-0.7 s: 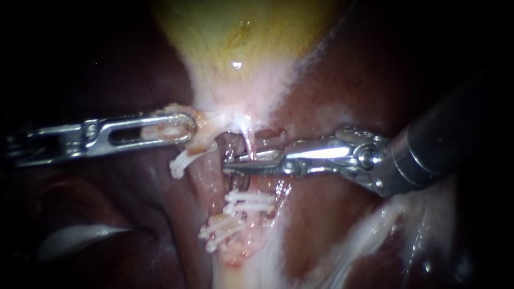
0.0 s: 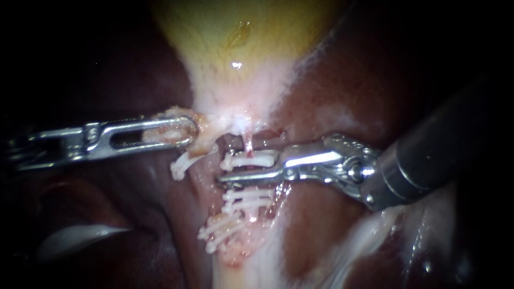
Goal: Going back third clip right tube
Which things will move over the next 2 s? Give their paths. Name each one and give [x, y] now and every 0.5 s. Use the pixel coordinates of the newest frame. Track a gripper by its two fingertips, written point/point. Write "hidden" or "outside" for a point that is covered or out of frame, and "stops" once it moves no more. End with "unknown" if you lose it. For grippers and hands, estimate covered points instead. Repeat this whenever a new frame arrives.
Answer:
cut duct stump with white clip: [189, 136] [189, 137] [186, 137] [199, 140] [212, 136]
left gripper: [198, 130]/[194, 125] [198, 131]/[194, 126] [195, 131]/[192, 126] [210, 133]/[207, 129] [229, 125]/[225, 121]
right gripper: [227, 156]/[219, 180] [239, 148]/[230, 181] [297, 138]/[295, 185] [312, 135]/[311, 184] [314, 138]/[314, 186]

